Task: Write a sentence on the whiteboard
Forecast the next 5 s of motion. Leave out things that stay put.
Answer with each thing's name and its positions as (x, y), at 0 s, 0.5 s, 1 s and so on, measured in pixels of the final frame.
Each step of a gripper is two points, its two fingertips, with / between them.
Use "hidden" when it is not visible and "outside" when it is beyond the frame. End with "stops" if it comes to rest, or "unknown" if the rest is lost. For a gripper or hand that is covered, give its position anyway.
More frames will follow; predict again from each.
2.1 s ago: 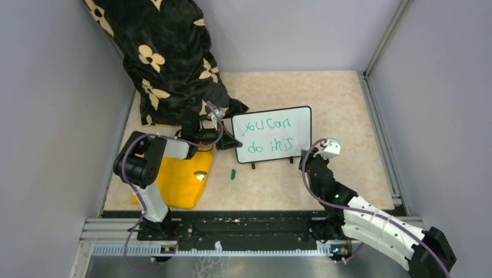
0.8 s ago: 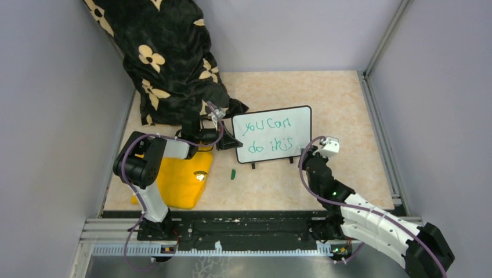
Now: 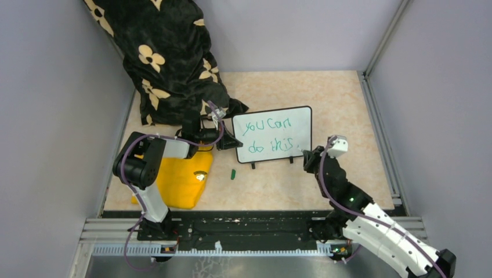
robot's left gripper: (242, 144)/(242, 144) (241, 143)/(243, 146) (235, 140)/(242, 148) (199, 120)/(217, 119) (198, 128)/(217, 130) (208, 157)/(225, 162) (224, 169)/(236, 173) stops
robot's right gripper: (306, 151)/(308, 151) (305, 150)/(307, 150) (304, 149)/(306, 149) (302, 148)/(304, 148) (294, 147)/(296, 146) stops

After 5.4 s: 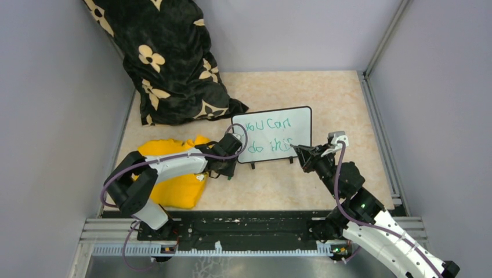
white marker: (301, 150) (301, 150) (301, 150) (301, 145) (285, 133) (259, 127) (261, 121) (254, 123) (253, 121) (254, 118) (254, 117)
green marker cap: (230, 175) (228, 174) (227, 174) hidden (219, 116) (219, 97) (223, 84) (216, 83) (223, 86) (224, 86) (228, 87)
robot's left gripper: (227, 172)/(232, 173) (228, 172)/(231, 173) (228, 172)/(229, 172) (225, 149)/(227, 149) (217, 101)/(217, 101) (215, 91)/(215, 91) (221, 77)/(221, 77) (212, 76)/(211, 76) (222, 80)/(221, 80) (221, 80)/(220, 79) (226, 82)/(225, 82)
robot's right gripper: (296, 145)/(298, 145) (296, 145)/(298, 145) (297, 145)/(299, 144) (297, 144)/(299, 143) (283, 110)/(285, 110) (259, 126)/(262, 125) (261, 119)/(264, 118) (253, 122)/(255, 120) (254, 121)/(257, 119) stops

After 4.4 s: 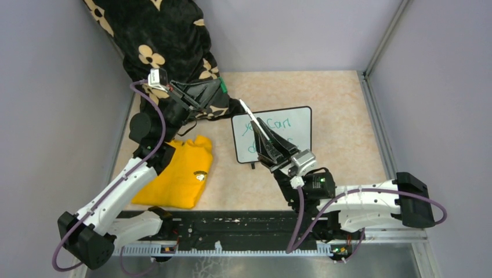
green marker cap: (223, 85) (228, 88) (231, 87) (232, 88) (234, 88) stops
robot's left gripper: (220, 80)/(220, 79) (225, 82)/(224, 82) (228, 81)/(228, 81) (230, 82)/(230, 82) (231, 83)/(231, 83) (232, 83)/(231, 83) (234, 85)/(233, 84) stops

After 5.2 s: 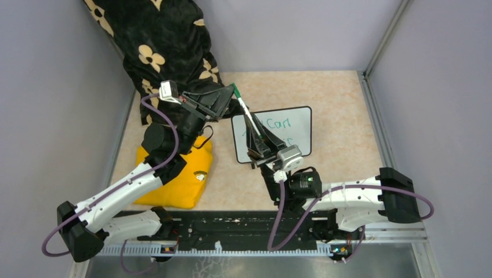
white marker: (249, 116) (249, 117) (248, 117) (249, 116) (252, 115) (256, 116) (263, 120) (265, 124) stops
green marker cap: (236, 91) (235, 92) (235, 92) (236, 90) (239, 90) (242, 92) (245, 98) (244, 104) (244, 105) (246, 103) (246, 101)
robot's left gripper: (235, 88)/(235, 87) (236, 91)/(236, 90) (236, 90)/(235, 90) (240, 94)/(240, 94) (242, 99)/(242, 99) (252, 117)/(248, 119) (236, 100)/(236, 109) (248, 97)/(248, 102) (247, 98)/(246, 102) (247, 100)/(247, 100) (252, 99)/(252, 99)
robot's right gripper: (247, 113)/(251, 112) (246, 111)/(249, 110) (245, 111)/(248, 109) (245, 109)/(249, 108) (246, 109)/(249, 107) (249, 110)/(252, 109) (261, 116)/(264, 114) stops

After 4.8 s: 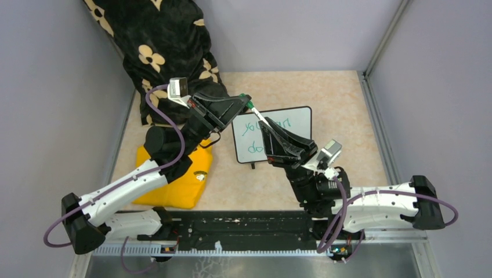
white marker: (266, 123) (265, 122) (262, 122) (260, 123) (258, 124) (257, 125) (257, 126) (249, 127) (243, 144) (240, 170) (241, 174)
green marker cap: (247, 101) (246, 101) (244, 101) (242, 102) (240, 103) (238, 105) (237, 107) (230, 110) (229, 129) (233, 155) (235, 158)
robot's left gripper: (250, 99)/(250, 99) (256, 98)/(256, 98) (261, 115)/(260, 117) (252, 113)/(252, 118) (251, 109)/(249, 113) (253, 112)/(252, 114) (252, 115)/(251, 115) (246, 117)/(246, 118) (243, 138)/(244, 139) (241, 165)/(241, 166) (242, 168)/(242, 170)
robot's right gripper: (263, 119)/(265, 117) (264, 117)/(267, 116) (259, 118)/(262, 116) (256, 120)/(258, 118) (255, 121)/(258, 119) (255, 121)/(257, 119) (253, 123)/(258, 119) (249, 132)/(263, 120) (256, 149)/(268, 135) (238, 177)/(247, 162) (236, 180)/(242, 169)

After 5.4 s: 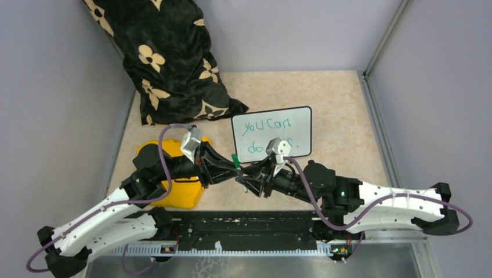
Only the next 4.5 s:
white marker: (241, 176) (248, 173) (256, 172) (263, 178) (257, 180) (241, 176) (228, 172) (228, 170) stops
green marker cap: (236, 160) (241, 158) (248, 157) (254, 162) (257, 167) hidden hidden hidden hidden hidden
robot's left gripper: (243, 170)/(243, 171) (242, 160)/(243, 175) (211, 125)/(231, 138) (198, 131)/(221, 140) (188, 127)/(212, 133) (170, 128)/(195, 128) stops
robot's right gripper: (236, 176)/(240, 169) (239, 174)/(240, 172) (255, 169)/(257, 167) (262, 184)/(264, 182) (251, 183)/(252, 182) (226, 173)/(228, 172) (226, 171)/(228, 170) (226, 169)/(228, 168) stops

